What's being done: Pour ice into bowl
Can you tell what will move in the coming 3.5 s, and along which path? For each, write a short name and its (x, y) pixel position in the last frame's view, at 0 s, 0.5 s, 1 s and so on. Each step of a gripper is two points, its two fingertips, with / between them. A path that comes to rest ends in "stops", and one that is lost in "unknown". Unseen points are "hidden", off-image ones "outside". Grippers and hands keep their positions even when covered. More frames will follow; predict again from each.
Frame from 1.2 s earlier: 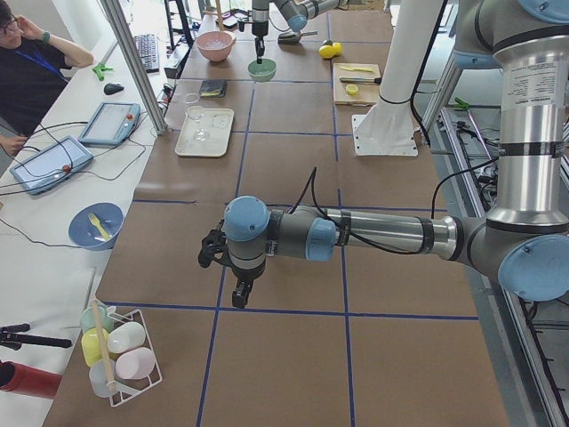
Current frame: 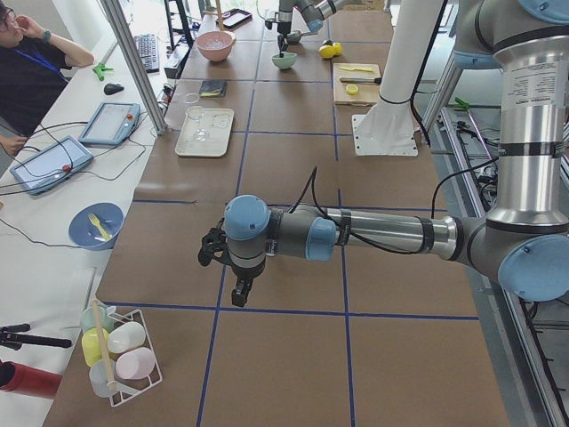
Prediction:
robot's left gripper: (243, 300)/(255, 269) (243, 300)/(255, 269) (243, 300)/(255, 269) (244, 301)/(256, 270) (251, 306)/(261, 275) stops
robot's right gripper: (282, 56)/(282, 56) (280, 54)/(277, 50) (274, 41)/(272, 35) (272, 18)/(270, 10) (280, 5)/outside (282, 4)/outside (283, 5)/outside (287, 7)/outside

